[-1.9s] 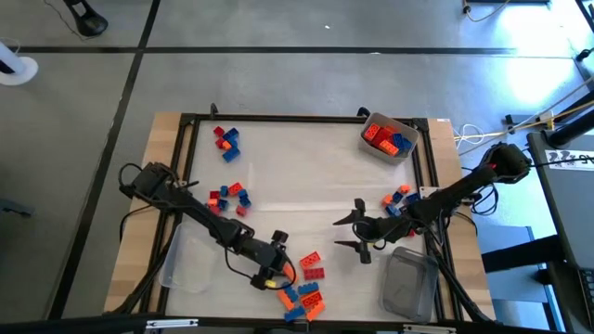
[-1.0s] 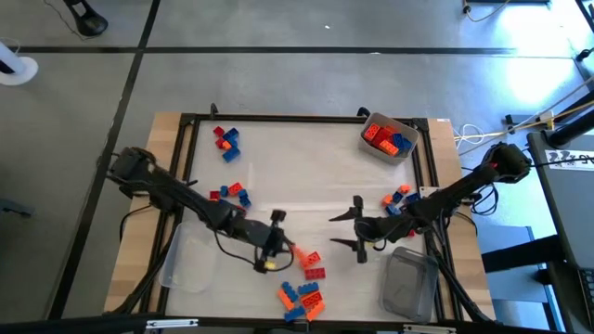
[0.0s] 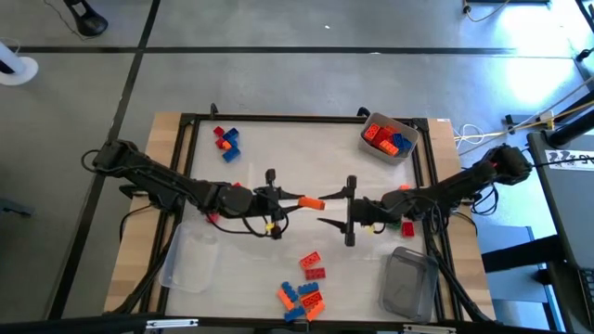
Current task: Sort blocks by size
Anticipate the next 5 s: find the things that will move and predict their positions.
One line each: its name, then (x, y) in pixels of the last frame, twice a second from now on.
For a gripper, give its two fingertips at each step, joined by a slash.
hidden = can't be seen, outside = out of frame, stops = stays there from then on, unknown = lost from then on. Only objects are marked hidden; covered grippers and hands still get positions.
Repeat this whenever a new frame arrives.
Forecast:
orange long brick: (312, 203) (312, 206) (312, 204) (328, 179) (347, 159) (366, 139) (371, 131) (372, 131) (373, 129) hidden hidden
robot's right gripper: (317, 218)/(318, 199) (307, 215)/(308, 202) (307, 208)/(307, 201) (323, 180)/(326, 174) (350, 142)/(353, 138) (372, 136)/(375, 132) (378, 133)/(382, 130) (384, 133)/(388, 130) (381, 130)/(388, 125) (382, 131)/(390, 124) (359, 145)/(366, 136)

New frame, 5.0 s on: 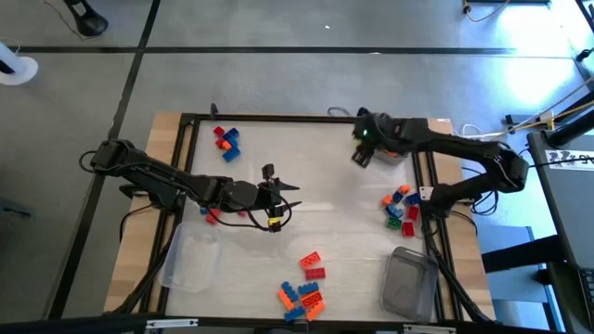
bright red long brick: (310, 260) (310, 260) (310, 260) (310, 260) (310, 259) (311, 259) (312, 258) (316, 253) (318, 250) stops
robot's left gripper: (299, 189)/(301, 201) (299, 205)/(300, 217) (299, 231)/(299, 243) (302, 247)/(302, 258) (302, 252)/(302, 262) (306, 253)/(305, 267) (305, 250)/(304, 265) (309, 238)/(310, 253) (314, 239)/(314, 255) (317, 242)/(317, 255) (317, 247)/(317, 255)
robot's right gripper: (359, 145)/(366, 136) (333, 194)/(335, 182) (330, 242)/(328, 229) (326, 254)/(325, 242) stops

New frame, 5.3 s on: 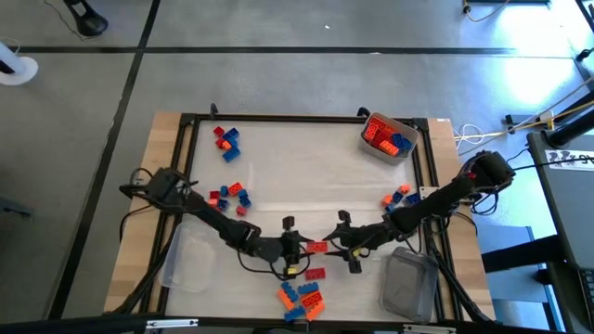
bright red long brick: (317, 247) (318, 245) (319, 242) (321, 235) (345, 186) (370, 140) (381, 135) (386, 126) stops
robot's left gripper: (314, 244)/(314, 252) (314, 240)/(315, 249) (315, 240)/(316, 249) (314, 235)/(315, 251) (301, 233)/(302, 248) stops
robot's right gripper: (325, 253)/(323, 241) (319, 249)/(318, 237) (318, 247)/(317, 237) (318, 243)/(318, 233) (343, 191)/(347, 182) (367, 145)/(373, 139) (384, 132)/(390, 127) (381, 128)/(387, 123) (385, 128)/(394, 121) (379, 130)/(390, 120) (349, 168)/(354, 154)

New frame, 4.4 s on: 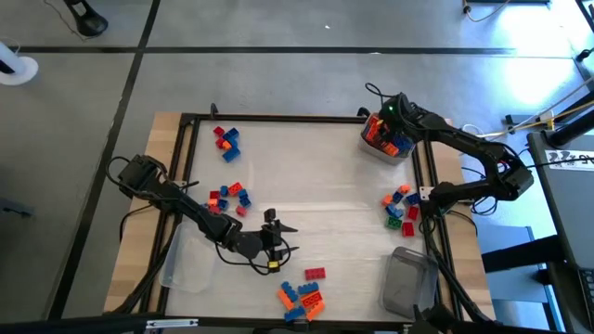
dark red long brick: (315, 274) (315, 274) (315, 274) (315, 274) (315, 274) (316, 271) (317, 268) (320, 262) (323, 255) stops
robot's left gripper: (298, 232)/(299, 246) (298, 232)/(299, 246) (298, 232)/(299, 247) (298, 239)/(298, 254) (301, 253)/(300, 268) (314, 264)/(312, 279) (316, 258)/(315, 272) (317, 256)/(317, 270) (319, 253)/(319, 267) (320, 249)/(321, 263) (319, 248)/(320, 261)
robot's right gripper: (383, 130)/(394, 120) (353, 157)/(360, 144) (339, 210)/(339, 193) (334, 249)/(331, 231) (330, 271)/(327, 253) (327, 283)/(323, 265) stops

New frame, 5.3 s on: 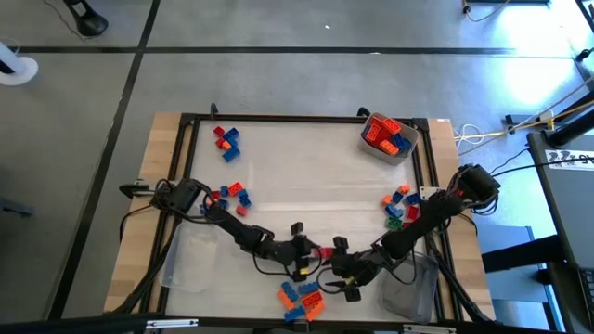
dark red long brick: (325, 253) (322, 263) (324, 264) (326, 265) (326, 264) (335, 240) (355, 176) (371, 138) (373, 131) (374, 138) (374, 138)
robot's left gripper: (320, 250)/(321, 257) (318, 258)/(318, 267) (320, 260)/(321, 269) (322, 261)/(322, 270) (322, 259)/(322, 271) (313, 255)/(314, 269) (309, 252)/(310, 266) stops
robot's right gripper: (326, 284)/(323, 267) (329, 269)/(330, 251) (331, 275)/(331, 256) (324, 272)/(324, 255) (324, 270)/(324, 260) (333, 244)/(334, 235) (353, 180)/(357, 172) (373, 142)/(380, 137) (376, 128)/(384, 126) (372, 126)/(380, 125) (372, 124)/(383, 122)

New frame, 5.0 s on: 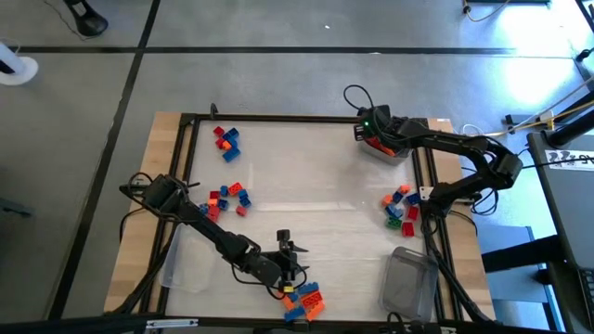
blue long brick: (308, 289) (308, 289) (308, 289) (308, 289) (308, 289) (308, 289) (311, 279) (314, 269) (316, 267) (316, 266) (318, 257)
robot's left gripper: (308, 252)/(309, 266) (308, 252)/(309, 266) (308, 253)/(309, 267) (310, 258)/(310, 272) (307, 274)/(305, 289) (307, 276)/(306, 290) (311, 264)/(311, 277) (314, 254)/(314, 267) (314, 254)/(314, 267) (315, 254)/(314, 267) (306, 256)/(306, 270)
robot's right gripper: (372, 124)/(383, 122) (370, 123)/(385, 120) (350, 152)/(361, 142) (339, 221)/(342, 204) (326, 265)/(327, 247) (323, 261)/(326, 244) (323, 261)/(326, 244) (327, 275)/(326, 257) (320, 272)/(319, 256) (318, 266)/(317, 261) (319, 263)/(319, 258)

